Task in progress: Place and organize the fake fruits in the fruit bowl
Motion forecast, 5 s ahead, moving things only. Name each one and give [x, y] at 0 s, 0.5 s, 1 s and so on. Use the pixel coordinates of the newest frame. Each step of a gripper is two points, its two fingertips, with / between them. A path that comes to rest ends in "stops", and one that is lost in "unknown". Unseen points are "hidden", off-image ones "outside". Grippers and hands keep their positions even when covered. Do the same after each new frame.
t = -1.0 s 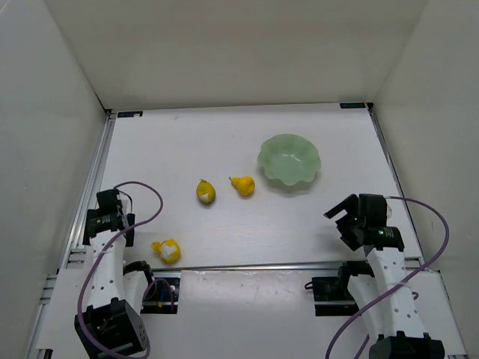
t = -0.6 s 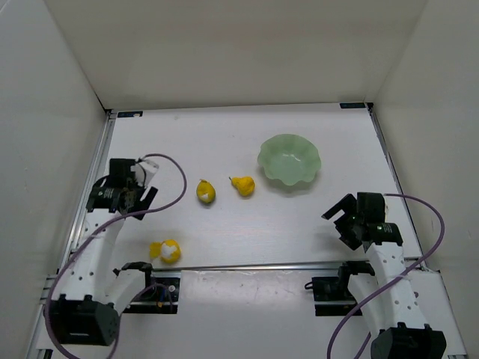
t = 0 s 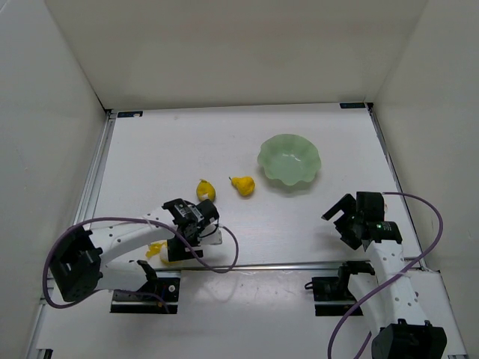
yellow fruit with white patch and leaves: [165, 251] [167, 252] [182, 222] hidden [283, 154] [279, 164] stops
yellow pear: [243, 185] [243, 185] [243, 185] [243, 185] [243, 185] [243, 185] [243, 185] [243, 183] [295, 146] [298, 165] [298, 165]
robot's left gripper: [170, 229]/[171, 255] [168, 240]/[168, 265] [181, 222]/[183, 238] [265, 124]/[273, 138] [289, 128]/[300, 150] [196, 82]/[220, 96] [123, 159]/[149, 162] [126, 168]/[152, 170] [151, 169]/[174, 178] [191, 174]/[210, 184] [201, 192]/[210, 197]
robot's right gripper: [324, 217]/[341, 236] [324, 218]/[342, 237] [325, 215]/[343, 234] [328, 205]/[347, 223] [327, 196]/[350, 210] [272, 170]/[296, 167] [233, 183]/[253, 173] [237, 189]/[251, 184] [290, 141]/[312, 148] [302, 143]/[326, 152] [309, 156]/[335, 165]

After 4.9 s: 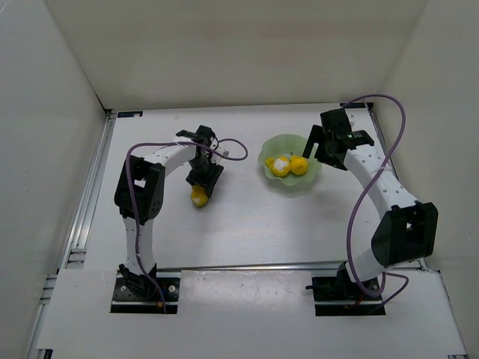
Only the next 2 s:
yellow-green lemon: [200, 194] [220, 160] [275, 146] [272, 153] [270, 156]
robot's left gripper: [200, 191]/[211, 196] [222, 155]/[232, 162] [283, 128]/[295, 142] [254, 110]/[273, 128] [139, 177]/[163, 185]
robot's right gripper: [309, 157]/[335, 165] [315, 158]/[340, 167] [330, 161]/[355, 173] [340, 162]/[365, 175] [336, 172]/[360, 186]

